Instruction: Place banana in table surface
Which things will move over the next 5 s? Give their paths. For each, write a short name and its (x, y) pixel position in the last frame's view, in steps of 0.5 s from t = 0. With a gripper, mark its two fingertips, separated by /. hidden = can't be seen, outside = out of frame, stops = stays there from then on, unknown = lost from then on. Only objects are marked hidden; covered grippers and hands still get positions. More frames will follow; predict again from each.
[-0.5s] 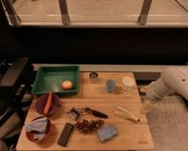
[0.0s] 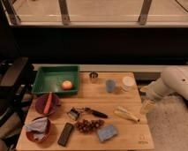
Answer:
yellow banana: (126, 114) (126, 114) (126, 114) (126, 114) (126, 114) (126, 114) (126, 114) (126, 113) (125, 107) (124, 101) (112, 99)
robot's right gripper: (142, 112)/(142, 92) (142, 112)/(142, 92) (142, 112)/(142, 92) (142, 112)/(142, 92) (142, 112)/(141, 92) (135, 119)/(134, 99) (127, 123)/(126, 104) (124, 121)/(125, 108) (128, 111)/(128, 109) (125, 103)/(125, 101) (109, 102)/(108, 97)

